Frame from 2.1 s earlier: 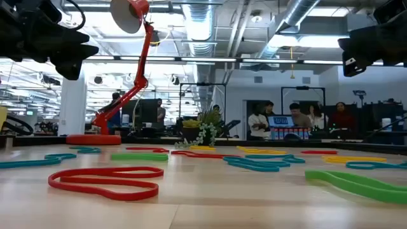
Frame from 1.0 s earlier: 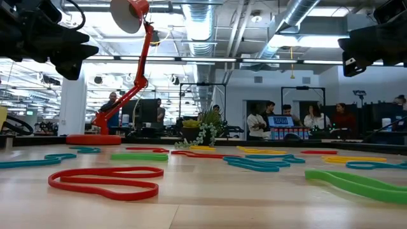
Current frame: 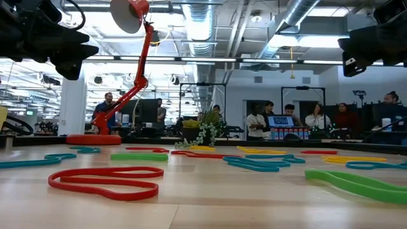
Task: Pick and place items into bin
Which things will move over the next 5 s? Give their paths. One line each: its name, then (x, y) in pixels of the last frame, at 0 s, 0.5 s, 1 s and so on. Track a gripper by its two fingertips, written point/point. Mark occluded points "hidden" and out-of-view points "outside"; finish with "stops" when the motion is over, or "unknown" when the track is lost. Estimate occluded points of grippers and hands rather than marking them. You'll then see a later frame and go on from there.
robot's left gripper: (97, 51)/(89, 42) (97, 51)/(89, 42) (97, 51)/(90, 42) (97, 49)/(89, 41) (98, 36)/(90, 25) (104, 27)/(100, 16) (130, 40)/(132, 35) (131, 74)/(134, 73) (129, 68)/(130, 66) (127, 79)/(126, 77) (95, 116)/(93, 117)
robot's right gripper: (350, 38)/(340, 45) (350, 38)/(340, 45) (350, 38)/(340, 45) (350, 38)/(340, 45) (349, 31)/(339, 37) (333, 2)/(328, 8) (297, 50)/(297, 52) (289, 85)/(289, 85) (288, 88)/(289, 89) (284, 92)/(285, 93) (281, 89)/(283, 90)

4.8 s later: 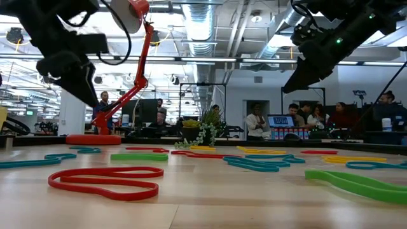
teal rubber band: (86, 149) (86, 149) (86, 149) (87, 149) (88, 131) (63, 98) hidden hidden hidden hidden hidden
yellow plastic bin: (3, 118) (3, 118) (3, 118) (3, 118) (3, 118) (3, 118) (3, 118) (3, 118) (3, 118) (3, 118) (10, 126)
robot's left gripper: (98, 105)/(96, 107) (86, 139)/(82, 142) (89, 150)/(85, 153) (87, 153)/(87, 153) (101, 122)/(101, 122) (60, 79)/(60, 79) outside outside outside outside (2, 134)/outside

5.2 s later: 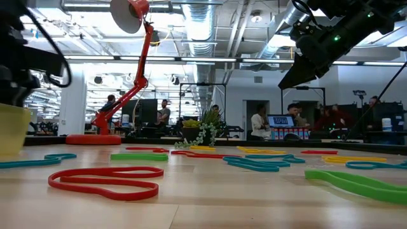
yellow plastic bin: (13, 130) (30, 130) (38, 130) (43, 130) (46, 130) stops
red rubber band: (148, 149) (148, 149) (148, 149) (148, 149) (148, 149) (148, 149) (148, 149) (148, 149) (126, 132) (89, 103) (52, 74)
robot's left gripper: (19, 133)/(15, 135) (54, 130)/(52, 133) (78, 127)/(75, 130) (102, 77)/(100, 78) (147, 81)/(148, 82) (152, 136)/(152, 138) (156, 146)/(155, 146) (154, 149)/(153, 150) (155, 135)/(155, 135) (133, 66)/(133, 66) (65, 47)/(65, 47)

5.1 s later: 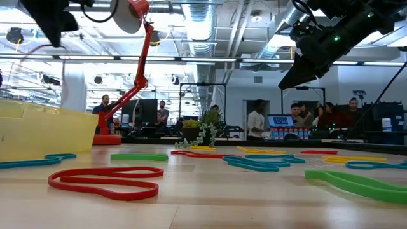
red rubber band: (45, 69) (27, 94) hidden hidden hidden hidden hidden hidden hidden hidden hidden
robot's left gripper: (56, 46)/(56, 46) (41, 78)/(41, 78) (47, 115)/(47, 114) (67, 109)/(66, 108) (106, 65)/(102, 61) (108, 82)/(103, 80) (95, 114)/(85, 113) (58, 137)/(44, 137) (45, 155)/(30, 157) (60, 153)/(47, 156) (66, 153)/(54, 155)
robot's right gripper: (279, 87)/(281, 88) (279, 87)/(281, 88) (279, 87)/(281, 88) (279, 87)/(281, 88) (279, 87)/(281, 88) (276, 83)/(278, 84) (275, 81)/(276, 83) stops

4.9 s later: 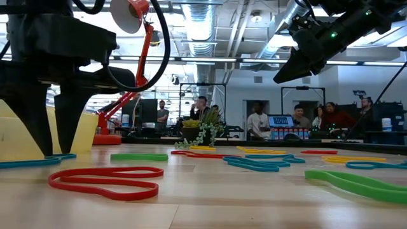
teal rubber band: (38, 160) (38, 160) (42, 156) (49, 142) (45, 138) (40, 133) (38, 134) (42, 142) stops
robot's left gripper: (66, 153)/(54, 155) (58, 169)/(43, 171) (55, 168)/(54, 168) (70, 87)/(70, 87) (84, 19)/(84, 19) (50, 57)/(50, 57) (41, 108)/(41, 108) (55, 107)/(52, 108) (79, 91)/(75, 92) (101, 34)/(99, 35) (93, 3)/(94, 2)

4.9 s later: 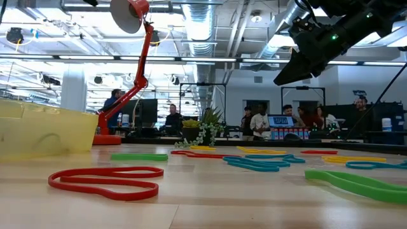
red rubber band: (319, 152) (319, 152) (319, 152) (319, 152) (319, 152) (319, 152) (319, 152) (319, 152) (287, 126) (234, 82) (217, 69)
robot's left gripper: (96, 4)/(96, 5) (106, 23)/(109, 23) (147, 33)/(147, 33) (157, 49)/(157, 49) (167, 80)/(168, 79) (180, 76)/(181, 74) (182, 72)/(184, 70) (183, 72)/(184, 70) (181, 58)/(182, 56) (155, 30)/(155, 25) (195, 54)/(196, 50)
robot's right gripper: (274, 83)/(276, 84) (274, 86)/(276, 87) (271, 84)/(272, 86) (274, 89)/(276, 91) (275, 104)/(277, 106) (323, 139)/(324, 138) (323, 141)/(324, 140) (331, 158)/(332, 155) (300, 131)/(300, 131) (224, 68)/(224, 68) (209, 56)/(209, 56)

